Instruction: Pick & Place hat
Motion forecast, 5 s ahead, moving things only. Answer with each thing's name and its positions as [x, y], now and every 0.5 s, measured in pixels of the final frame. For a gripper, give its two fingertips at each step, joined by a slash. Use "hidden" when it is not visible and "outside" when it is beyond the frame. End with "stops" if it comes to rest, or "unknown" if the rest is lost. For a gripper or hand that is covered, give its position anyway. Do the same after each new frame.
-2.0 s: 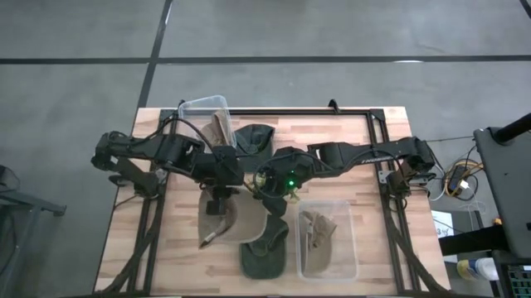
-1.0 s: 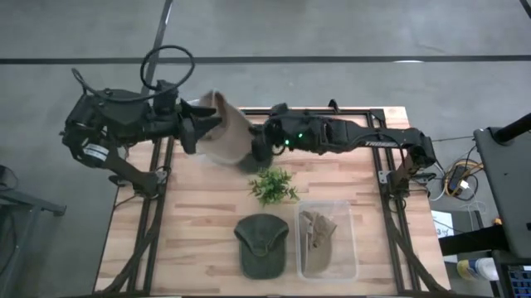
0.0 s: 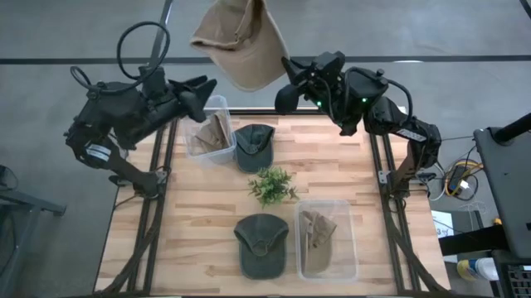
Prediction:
tan baseball cap: [240, 40] [235, 46] [230, 48] [217, 46] [189, 57] [195, 80] [207, 111] [202, 121] [206, 126] stops
robot's left gripper: [206, 78]/[214, 80] [217, 80]/[226, 82] [220, 79]/[221, 79] [207, 75]/[207, 75] [179, 86]/[179, 86] [192, 106]/[192, 106] [198, 129]/[198, 129] [196, 132]/[196, 132] [197, 135]/[198, 135] [190, 139]/[200, 138] [194, 124]/[206, 123]
robot's right gripper: [284, 59]/[285, 58] [279, 65]/[279, 65] [274, 69]/[275, 69] [268, 81]/[275, 73] [273, 91]/[286, 75] [274, 92]/[286, 77] [273, 96]/[285, 80] [275, 107]/[285, 90] [277, 109]/[286, 92] [276, 109]/[286, 92] [280, 113]/[289, 97]

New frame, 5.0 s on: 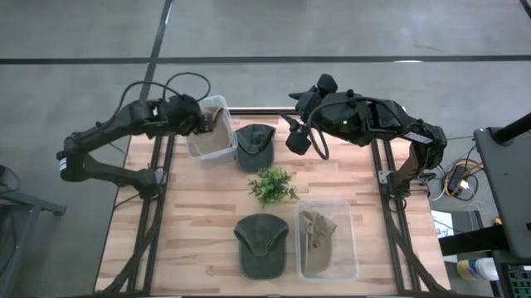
tan baseball cap: [318, 240] [318, 240] [318, 240] [318, 240] [318, 240] [318, 240] [318, 240] [318, 240] [319, 240] [317, 225] [302, 172]
robot's left gripper: [194, 124]/[206, 123] [200, 105]/[210, 108] [206, 104]/[215, 107] [213, 103]/[221, 107] [217, 106]/[223, 112] [217, 107]/[223, 113] [217, 107]/[223, 113] [217, 107]/[223, 113] [217, 106]/[223, 113] [217, 106]/[223, 113] [213, 102]/[219, 109]
robot's right gripper: [280, 113]/[289, 97] [291, 117]/[301, 104] [309, 187]/[313, 176] [322, 227]/[329, 216] [311, 250]/[321, 243] [308, 250]/[319, 245] [303, 248]/[314, 244] [306, 245]/[312, 243] [310, 247]/[310, 247] [321, 238]/[321, 238] [305, 188]/[306, 188]

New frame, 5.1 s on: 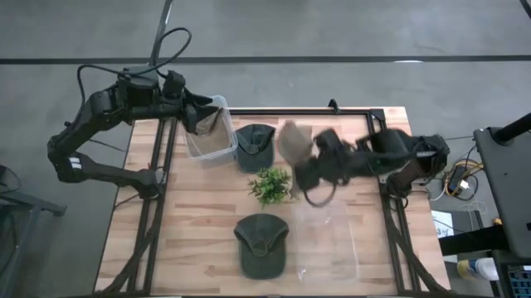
tan baseball cap: [296, 152] [273, 102] [265, 75] [260, 53] [261, 53] [264, 56] [244, 49] [221, 41] [205, 56] [199, 97] [202, 123]
robot's left gripper: [212, 100]/[217, 108] [203, 86]/[207, 93] [216, 93]/[220, 105] [229, 80]/[236, 95] [229, 75]/[234, 82] [234, 78]/[234, 78] [219, 50]/[219, 50] [205, 53]/[205, 53] [191, 87]/[191, 87] [197, 119]/[197, 119] [217, 143]/[218, 143]
robot's right gripper: [301, 166]/[301, 165] [276, 116]/[277, 116] [266, 83]/[266, 83] [263, 67]/[263, 67] [263, 65]/[264, 65] [261, 66]/[262, 66] [251, 87]/[255, 79] [273, 88]/[276, 71] [297, 71]/[306, 55] [297, 70]/[307, 52] [296, 74]/[305, 56]

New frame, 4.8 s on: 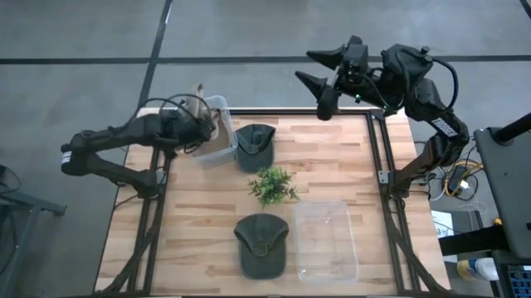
tan baseball cap: [209, 130] [215, 130] stops
tan baseball cap: [196, 118] [209, 129] [213, 131] [215, 134] stops
robot's left gripper: [200, 134]/[200, 134] [221, 153]/[222, 152] [214, 148]/[216, 148] [209, 153]/[217, 149] [210, 126]/[216, 124] [205, 107]/[210, 108] [193, 97]/[196, 100] stops
robot's right gripper: [296, 73]/[306, 55] [296, 76]/[305, 58] [295, 80]/[305, 62] [290, 90]/[299, 73] [289, 101]/[298, 86] [286, 121]/[297, 113] [283, 134]/[294, 134] [278, 148]/[289, 148] [274, 156]/[284, 157] [272, 156]/[282, 156] [274, 153]/[276, 153]

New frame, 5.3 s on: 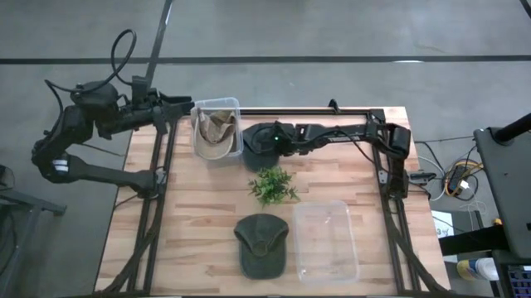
dark green baseball cap: [261, 146] [271, 134] [287, 139] [305, 170] [315, 201] [320, 223] [322, 238] stops
robot's left gripper: [190, 98]/[193, 103] [191, 98]/[194, 103] [191, 97]/[194, 102] [191, 95]/[194, 99] [192, 95]/[195, 99] [194, 95]/[198, 100] [197, 96]/[201, 101] [198, 97]/[202, 103] [207, 144]/[209, 148] [214, 188]/[221, 189] [234, 231]/[241, 232]
robot's right gripper: [275, 152]/[275, 152] [287, 139]/[287, 139] [307, 138]/[307, 138] [330, 173]/[330, 173] [343, 222]/[343, 222] [346, 237]/[346, 237] [345, 244]/[345, 243] [332, 246]/[341, 244] [317, 214]/[327, 208] [327, 151]/[337, 143] [347, 132]/[356, 124]

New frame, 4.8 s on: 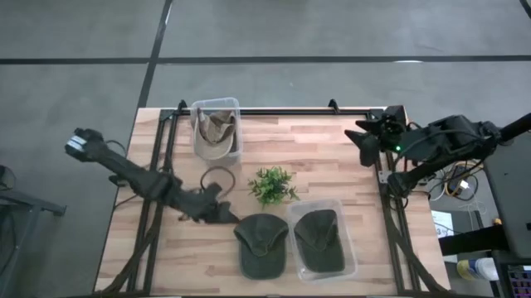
dark green baseball cap: [262, 246] [262, 246] [262, 246] [255, 231] [249, 217] [248, 182] [247, 167] [245, 160] [244, 153] [250, 156] [282, 164]
robot's left gripper: [232, 220]/[238, 220] [232, 247]/[240, 250] [238, 253]/[245, 257] [239, 259]/[239, 259] [228, 240]/[228, 240] [228, 199]/[229, 199] [231, 177]/[231, 177] [228, 173]/[228, 173] [227, 171]/[227, 171] [226, 171]/[227, 172] [217, 159]/[220, 164]
robot's right gripper: [344, 133]/[354, 124] [345, 135]/[353, 126] [339, 139]/[348, 130] [339, 138]/[348, 129] [338, 137]/[347, 129] [322, 143]/[330, 136] [295, 168]/[303, 161] [281, 171]/[288, 162] [270, 162]/[274, 157] [273, 156]/[273, 155] [305, 158]/[305, 157]

